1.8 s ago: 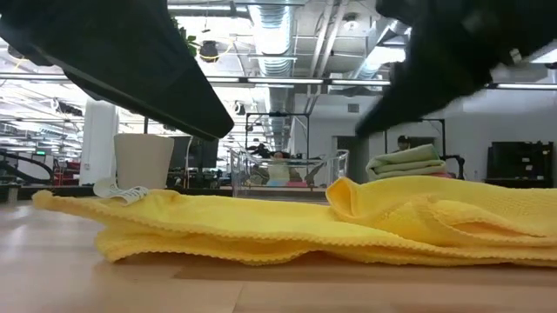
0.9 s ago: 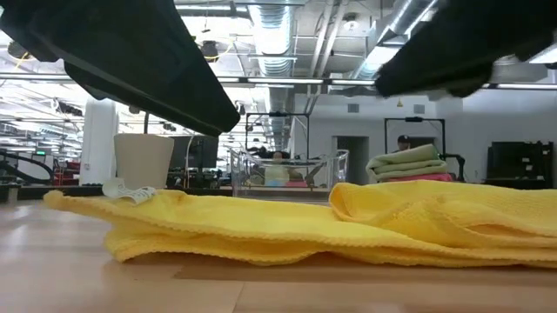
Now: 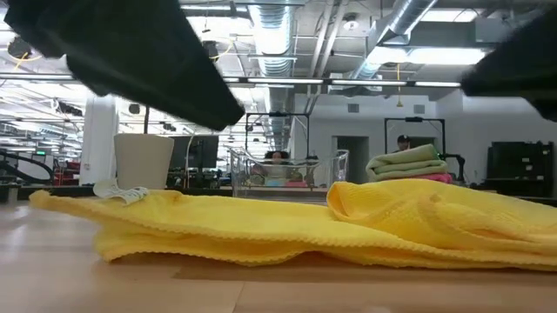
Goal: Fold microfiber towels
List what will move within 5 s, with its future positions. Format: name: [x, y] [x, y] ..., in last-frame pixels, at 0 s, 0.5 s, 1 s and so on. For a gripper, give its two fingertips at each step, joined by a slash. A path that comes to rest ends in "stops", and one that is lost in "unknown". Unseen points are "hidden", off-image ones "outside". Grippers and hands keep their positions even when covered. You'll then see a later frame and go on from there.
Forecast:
yellow microfiber towel: [317, 226] [317, 228] [316, 228] [314, 228] [312, 228] [306, 230] [296, 228] [303, 211] [340, 199] [384, 188] [413, 190]
robot's left gripper: [225, 123]/[236, 118] [236, 18]/outside [192, 66]/[201, 53] [151, 121]/[154, 111] [172, 121]/[182, 123] [189, 206]/[192, 214] [175, 220]/[176, 221] [214, 149]/[214, 149] [312, 77]/[313, 76] [331, 86]/[332, 85] [365, 99]/[366, 98]
robot's right gripper: [481, 71]/[464, 89] [435, 239]/[421, 239] [353, 94]/[352, 102] [325, 216]/[327, 215] [370, 21]/[362, 40] [427, 25]/[410, 46] [405, 82]/[394, 94] [363, 197]/[361, 200] [350, 213]/[349, 214] [421, 131]/[416, 138] [437, 225]/[434, 224]

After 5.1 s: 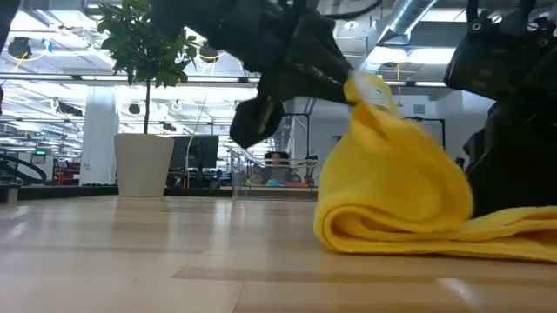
yellow microfiber towel: [416, 191] [423, 183] [431, 182] [438, 195] [442, 208] [446, 215] [453, 218] [462, 220] [471, 221] [474, 222] [483, 222]
robot's left gripper: [372, 105]/[373, 104] [380, 98]/[381, 97] [377, 101]/[384, 90] [385, 88]/[405, 51] [364, 116]/[386, 86] [352, 125]/[374, 100] [358, 132]/[381, 109] [397, 135]/[420, 107] [395, 177]/[419, 152] [406, 136]/[430, 105] [403, 140]/[427, 109]
robot's right gripper: [438, 224]/[434, 223] [439, 224]/[435, 224] [440, 226]/[436, 224] [455, 187]/[451, 188] [477, 95]/[470, 105] [401, 165]/[404, 167] [511, 173]/[507, 176] [477, 109]/[474, 116] outside [508, 72]/[499, 88] outside

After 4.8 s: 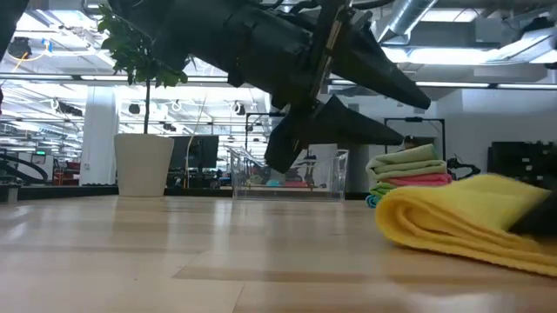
yellow microfiber towel: [477, 222] [493, 222] [500, 222] [511, 221] [518, 221] [517, 220] [499, 205] [468, 181] [434, 155] [407, 135] [407, 143]
robot's left gripper: [404, 140]/[428, 108] [412, 124]/[435, 88] [409, 117]/[433, 82] [409, 122]/[434, 83] [420, 100]/[453, 25] [418, 103]/[453, 24] [420, 42]/outside outside outside [364, 43]/outside [355, 63]/[350, 14]
robot's right gripper: [546, 229]/[522, 234] outside outside outside outside outside outside [467, 103]/[467, 103] [415, 83]/[415, 84] [410, 137]/[410, 137] [409, 158]/[409, 159]

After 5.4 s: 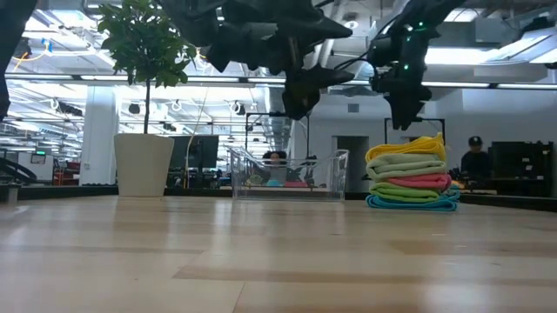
yellow microfiber towel: [407, 149] [408, 149] [408, 150] [413, 141] [424, 124] [428, 119] [428, 119] [428, 119] [428, 119] [428, 119] [420, 131]
pale green folded towel: [406, 166] [406, 167] [405, 168] [411, 164] [423, 155] [427, 152] [427, 152] [427, 152] [427, 152] [427, 152] [414, 162]
pink folded towel: [416, 182] [416, 183] [416, 184] [424, 183] [439, 181] [445, 180] [445, 180] [445, 180] [445, 180] [445, 180] [411, 181]
lime green folded towel: [406, 192] [404, 193] [403, 194] [407, 196] [418, 198] [423, 200] [423, 200] [423, 200] [423, 200] [423, 200] [393, 198]
blue folded towel: [413, 202] [412, 202] [412, 203] [419, 207] [433, 214] [439, 217] [439, 217] [439, 217] [439, 217] [439, 217] [406, 212]
robot's left gripper: [353, 77]/[351, 37] [343, 96]/[342, 61] [343, 98]/[344, 65] [318, 114]/[321, 70] [303, 84]/[314, 3] outside [307, 70]/[328, 24] [323, 24]/outside [408, 180]/[408, 179] [395, 181]/[396, 181] [335, 215]/[335, 215]
robot's right gripper: [395, 130]/[403, 130] [399, 169]/[408, 167] [409, 195]/[409, 195] [421, 210]/[421, 210] [417, 182]/[418, 182] [459, 113]/[460, 117] [510, 73]/[531, 100] [472, 73]/[478, 92] [533, 41]/[532, 44] [545, 78]/[543, 81] [527, 81]/[526, 83]

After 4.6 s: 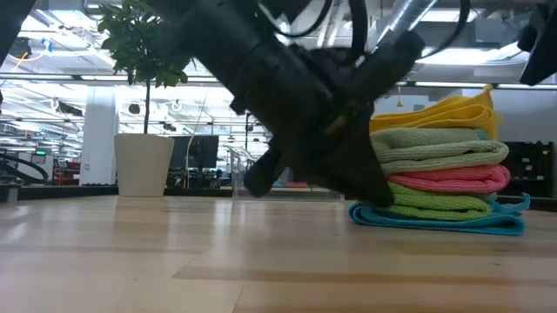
yellow microfiber towel: [427, 119] [417, 134] [414, 133] [410, 133] [410, 133] [411, 140] [411, 140] [415, 143] [410, 143] [400, 137] [374, 134]
pale green folded towel: [427, 152] [411, 165] [408, 165] [405, 164] [405, 165] [403, 170] [405, 171] [407, 172] [404, 172] [392, 170] [365, 169]
pink folded towel: [445, 180] [401, 182] [397, 182] [394, 182] [394, 182] [388, 188] [386, 188] [384, 188] [383, 188] [377, 186] [354, 189]
lime green folded towel: [423, 200] [385, 197] [383, 197] [381, 197] [381, 197] [381, 199] [382, 199] [383, 199] [383, 199] [376, 198] [354, 195]
blue folded towel: [439, 217] [397, 210] [394, 210] [391, 210] [391, 210] [393, 209] [391, 209] [389, 209] [389, 209] [384, 208] [354, 203]
robot's left gripper: [387, 204]/[387, 204] [302, 208]/[302, 208] [234, 136]/[234, 136] [283, 135]/[314, 111] [346, 190]/[387, 144] [320, 219]/[359, 182] [321, 214]/[355, 183] [319, 218]/[356, 188] [313, 218]/[352, 189] [323, 214]/[359, 184] [324, 210]/[337, 201]
robot's right gripper: [538, 78]/[535, 82] [511, 84]/[509, 88] [476, 113]/[480, 113] [451, 135]/[465, 146] [445, 151]/[459, 168] [437, 159]/[451, 179] [421, 194]/[440, 213] [450, 166]/[467, 187] [453, 182]/[474, 204] [414, 191]/[435, 217] [379, 204]/[387, 215]

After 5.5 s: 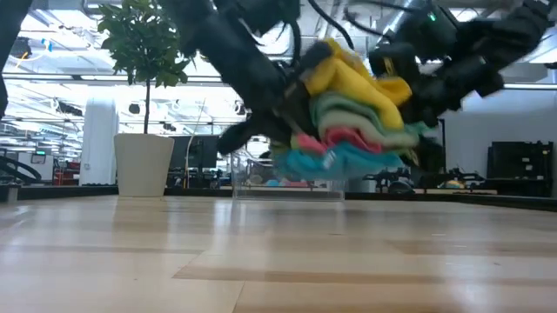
yellow microfiber towel: [356, 83] [311, 31] [281, 82] [284, 111] [289, 116] [290, 141] [291, 154] stops
pale green folded towel: [355, 123] [313, 65] [285, 110] [288, 136] [296, 142] [295, 160] [294, 170] stops
pink folded towel: [338, 142] [303, 83] [274, 126] [277, 153] [285, 155] [284, 172] [284, 181] stops
lime green folded towel: [339, 151] [303, 90] [277, 131] [280, 158] [287, 164] [290, 180] [292, 189] stops
blue folded towel: [338, 163] [305, 100] [275, 138] [280, 163] [279, 176] [276, 186] [274, 191] stops
robot's left gripper: [318, 155]/[323, 151] [287, 98]/[291, 95] [259, 131]/[262, 129] [259, 158]/[263, 155] [259, 160]/[273, 148] [245, 153]/[264, 142] [232, 113]/[249, 103] outside [158, 66]/[151, 39] [155, 73]/[146, 46] [150, 102]/[144, 78]
robot's right gripper: [355, 144]/[359, 154] [318, 76]/[321, 83] [284, 118]/[287, 123] [295, 144]/[300, 148] [303, 149]/[319, 159] [316, 151]/[331, 157] [307, 109]/[320, 117] [366, 0]/[368, 19] [404, 23]/[397, 46] [406, 83]/[403, 103] [418, 130]/[421, 151]

